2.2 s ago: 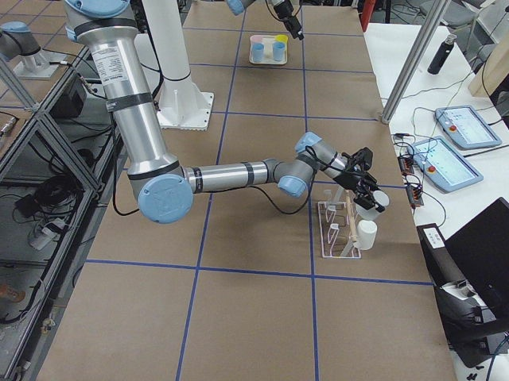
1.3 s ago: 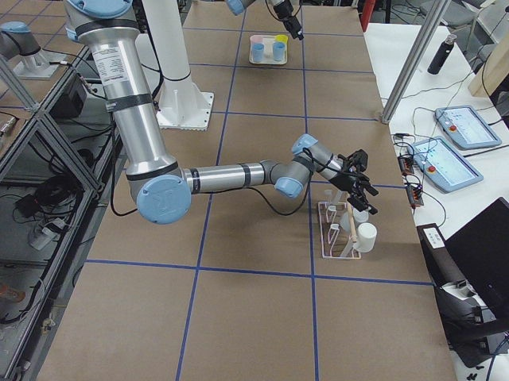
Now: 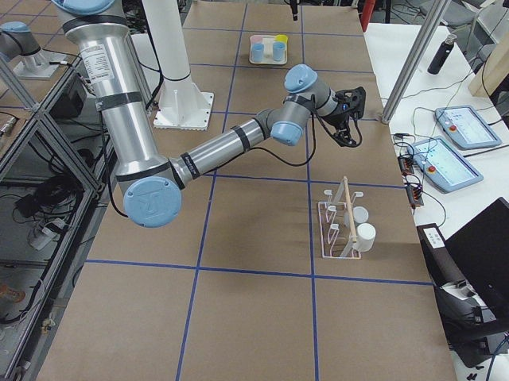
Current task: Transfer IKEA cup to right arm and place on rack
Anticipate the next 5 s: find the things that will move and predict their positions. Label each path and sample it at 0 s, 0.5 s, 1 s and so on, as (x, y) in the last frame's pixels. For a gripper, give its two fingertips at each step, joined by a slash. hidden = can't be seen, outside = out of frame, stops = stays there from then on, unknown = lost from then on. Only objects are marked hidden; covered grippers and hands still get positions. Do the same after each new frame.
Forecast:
yellow cup: (281, 43) (281, 43) (281, 43) (281, 43) (283, 39) (291, 30) (298, 20) (314, 22) (315, 30) (309, 39) (304, 48)
robot's left gripper: (294, 12)/(295, 20) (289, 16)/(290, 24) (287, 25)/(289, 31) (281, 32)/(282, 39) (279, 37)/(280, 39) (280, 32)/(280, 32) (293, 15)/(293, 15) (312, 14)/(313, 14) (313, 35)/(314, 35) (306, 52)/(307, 52) (296, 52)/(297, 52)
robot's right gripper: (356, 119)/(353, 143) (336, 98)/(331, 121) (328, 93)/(323, 116) (328, 93)/(322, 116) (327, 93)/(322, 115) (324, 93)/(319, 115) (321, 92)/(316, 113) (317, 82)/(310, 104) (312, 73)/(305, 95) (307, 56)/(298, 78) (304, 47)/(296, 69)

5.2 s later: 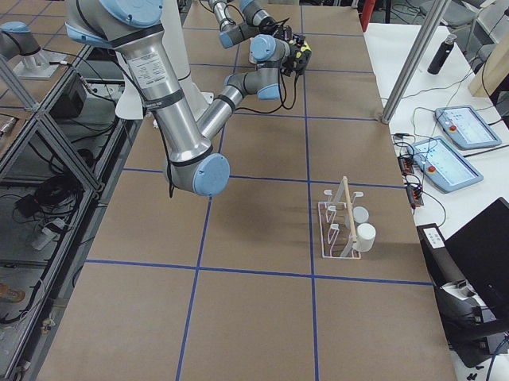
yellow cup: (301, 52) (299, 53) (298, 53) (297, 53) (301, 53) (323, 77) (349, 107) (364, 135) (371, 161) (377, 187) (370, 190)
robot's left gripper: (293, 52)/(293, 52) (289, 54)/(289, 54) (287, 57)/(287, 56) (286, 57)/(286, 56) (279, 62)/(292, 46) (280, 63)/(293, 46) (281, 73)/(291, 61) (288, 68)/(295, 65) (291, 59)/(298, 59) stops
robot's right gripper: (304, 47)/(295, 68) (304, 47)/(295, 68) (304, 47)/(295, 68) (303, 50)/(296, 66) (307, 51)/(301, 67) (331, 62)/(324, 79) (359, 94)/(355, 112) (385, 138)/(384, 152) (394, 166)/(394, 180) (388, 178)/(390, 192) (381, 183)/(383, 197)

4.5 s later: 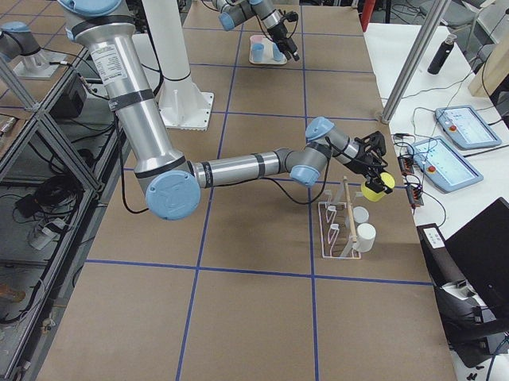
yellow cup: (377, 187) (370, 190) (364, 193) (359, 197) (355, 201) stops
robot's left gripper: (290, 59)/(298, 59) (290, 59)/(297, 60) (289, 60)/(296, 61) (289, 61)/(296, 62) (289, 59)/(296, 61) (289, 43)/(294, 49) (282, 29)/(283, 38) (267, 23)/(267, 32) (262, 24)/(263, 32) (260, 28)/(260, 36) (256, 32)/(256, 41)
robot's right gripper: (388, 178)/(390, 191) (381, 183)/(383, 197) (372, 184)/(374, 198) (367, 185)/(369, 200) (365, 175)/(369, 194) (352, 141)/(355, 161) (329, 103)/(327, 125) (314, 88)/(310, 111) (311, 88)/(307, 110) stops

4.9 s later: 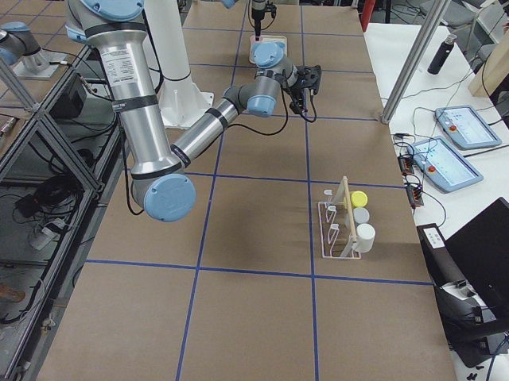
pink cup: (256, 43) (256, 43) (260, 37) (268, 27) (286, 23) (300, 30) (313, 38) (314, 38) (312, 37) (309, 37) (306, 41)
robot's left gripper: (256, 31)/(257, 40) (255, 38)/(255, 41) (254, 36)/(254, 36) (265, 23)/(265, 23) (288, 11)/(288, 12) (304, 17)/(305, 17) (310, 36)/(310, 36) (308, 45)/(308, 44) (300, 44)/(300, 44) (303, 40)/(304, 40) (300, 47)/(300, 46)
robot's right gripper: (310, 88)/(306, 110) (310, 88)/(305, 111) (310, 88)/(305, 110) (308, 88)/(304, 110) (307, 87)/(303, 109) (306, 85)/(302, 107) (310, 83)/(305, 106) (309, 71)/(302, 94) (308, 50)/(298, 72) (305, 43)/(295, 65) (304, 42)/(294, 63)

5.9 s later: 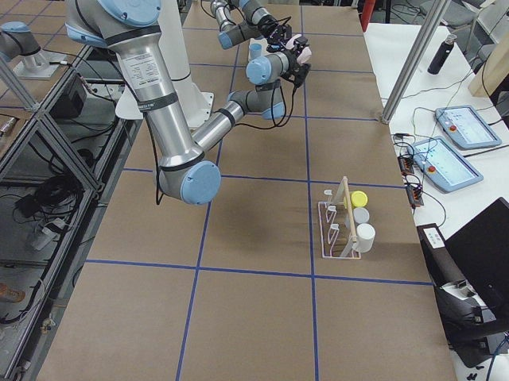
pink cup: (300, 49) (298, 50) (298, 51) (297, 52) (306, 56) (328, 77) (349, 117) (352, 160) (353, 199) (346, 210) (339, 220)
robot's left gripper: (291, 53)/(292, 52) (289, 54)/(290, 53) (288, 56)/(289, 56) (286, 60)/(292, 52) (281, 62)/(296, 44) (281, 63)/(295, 45) (286, 65)/(296, 50) (290, 62)/(297, 57) (295, 44)/(300, 46) (295, 39)/(300, 42) (295, 39)/(300, 42)
robot's right gripper: (307, 44)/(297, 65) (306, 45)/(296, 66) (306, 46)/(296, 65) (306, 49)/(298, 64) (310, 49)/(303, 65) (339, 68)/(333, 85) (367, 114)/(364, 133) (375, 161)/(374, 178) (362, 192)/(361, 208) (355, 208)/(354, 224) (348, 211)/(348, 226)

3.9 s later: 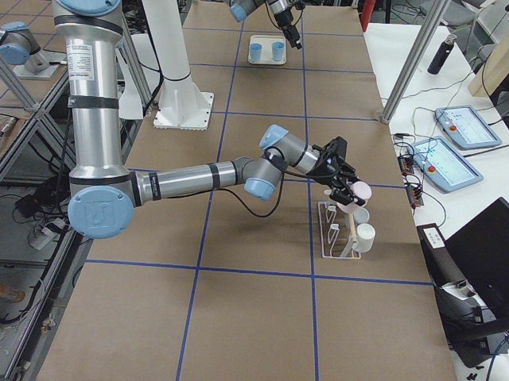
pink cup: (354, 197) (347, 208) (340, 219) (336, 225) (334, 229) (331, 233) stops
robot's left gripper: (295, 46)/(300, 48) (295, 39)/(300, 42) (295, 39)/(300, 42) (295, 39)/(300, 42) (295, 39)/(300, 42) (296, 38)/(300, 41) (300, 24)/(302, 31) (290, 19)/(290, 28) (290, 30)/(292, 38) (283, 34)/(286, 41) (275, 37)/(277, 44)
robot's right gripper: (364, 189)/(363, 204) (357, 208)/(356, 223) (349, 210)/(348, 225) (347, 217)/(347, 232) (346, 215)/(346, 232) (345, 205)/(346, 225) (335, 175)/(338, 194) (324, 143)/(324, 165) (316, 121)/(313, 143) (313, 118)/(311, 139) (313, 117)/(310, 139)

